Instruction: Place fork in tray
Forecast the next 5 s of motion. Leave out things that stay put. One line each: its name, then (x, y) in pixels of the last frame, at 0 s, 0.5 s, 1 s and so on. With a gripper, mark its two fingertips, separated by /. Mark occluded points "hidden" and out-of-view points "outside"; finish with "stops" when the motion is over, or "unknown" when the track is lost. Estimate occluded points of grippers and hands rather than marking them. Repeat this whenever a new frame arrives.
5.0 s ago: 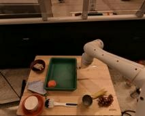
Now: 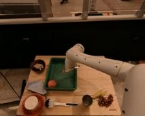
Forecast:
robot's right gripper: (66, 72)/(66, 71) (66, 72)/(66, 71) (66, 72)/(66, 72) (67, 73)/(66, 72) (66, 74)/(66, 73) (67, 74)/(66, 73) (67, 74)/(66, 74) (67, 75)/(67, 74) (67, 75)/(67, 74) (67, 75)/(67, 74) (69, 79)/(64, 70)

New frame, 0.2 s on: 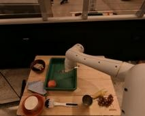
silver metal fork: (68, 70) (68, 70) (69, 70) (69, 71) (69, 71) (69, 71) (69, 72) stops
robot's right gripper: (66, 72)/(66, 71) (67, 72)/(67, 71) (66, 73)/(66, 72) (66, 73)/(66, 72) (66, 74)/(66, 73) (67, 74)/(66, 73) (67, 74)/(67, 74) (67, 75)/(67, 74) (67, 75)/(67, 74) (68, 76)/(66, 73) (70, 80)/(63, 69)

